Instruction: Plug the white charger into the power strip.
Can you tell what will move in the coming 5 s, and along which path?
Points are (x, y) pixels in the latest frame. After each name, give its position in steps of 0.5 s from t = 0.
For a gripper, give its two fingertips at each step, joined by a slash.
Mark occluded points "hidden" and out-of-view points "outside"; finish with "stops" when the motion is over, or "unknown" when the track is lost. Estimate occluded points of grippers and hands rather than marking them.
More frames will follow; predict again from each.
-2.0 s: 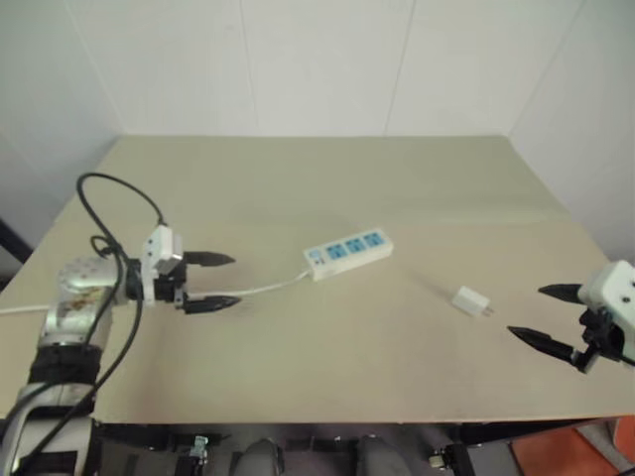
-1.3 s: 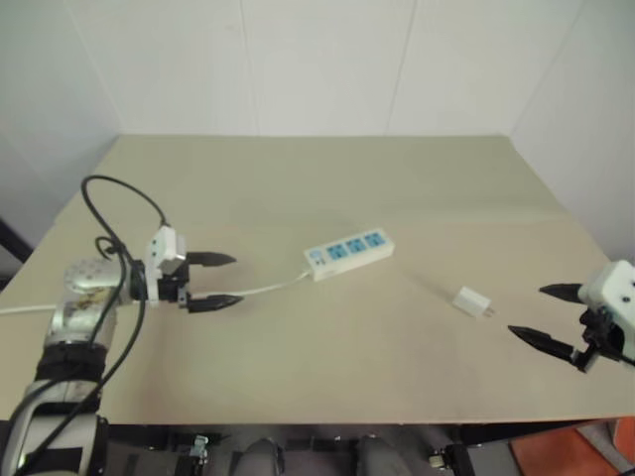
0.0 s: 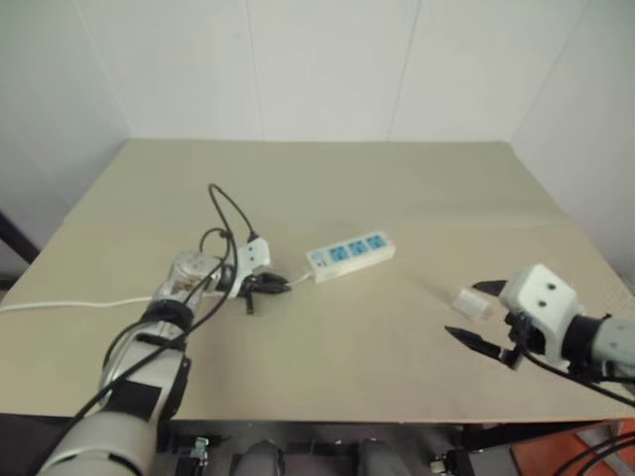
white power strip with blue sockets: (350, 257) (337, 265) (335, 280) (337, 280) (337, 280) (337, 280) (341, 280) (348, 294) (360, 317) stops
left gripper: (289, 282)/(292, 289) (277, 296)/(279, 301) (276, 310)/(279, 325) (279, 269)/(294, 307) (298, 270)/(316, 303) (302, 269)/(321, 300) (304, 274)/(322, 302) (311, 284)/(324, 314) (321, 298)/(326, 334) stops
right gripper: (471, 286)/(443, 327) (452, 286)/(428, 324) (442, 287)/(417, 323) (440, 292)/(417, 329) (442, 292)/(417, 328) (444, 291)/(418, 327) (443, 291)/(416, 327) (453, 283)/(428, 317) (470, 268)/(449, 300) (476, 279)/(453, 310) (479, 287)/(455, 315)

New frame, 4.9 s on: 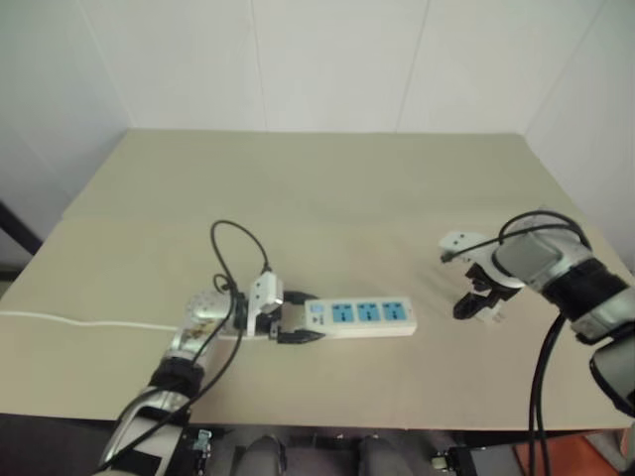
white charger: (482, 308) (482, 307) (462, 284) (370, 269) (344, 284) (345, 298) (344, 301) (343, 303) (342, 306) stops
right gripper: (480, 286)/(454, 316) (474, 295)/(459, 308) (453, 273)/(440, 285) (365, 249)/(354, 267) (338, 266)/(330, 283) (339, 282)/(331, 297) (337, 284)/(330, 301) (336, 287)/(329, 303) (335, 292)/(329, 308) stops

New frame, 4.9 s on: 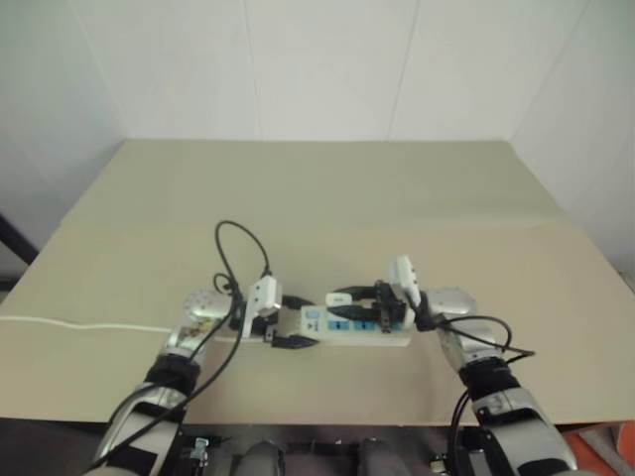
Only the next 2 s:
left gripper: (316, 305)/(319, 342) (316, 305)/(319, 342) (297, 300)/(298, 340) (277, 295)/(276, 337) (261, 291)/(259, 335)
right gripper: (332, 292)/(326, 308) (332, 286)/(327, 325) (374, 290)/(370, 332) (415, 294)/(412, 339) (449, 298)/(447, 345)

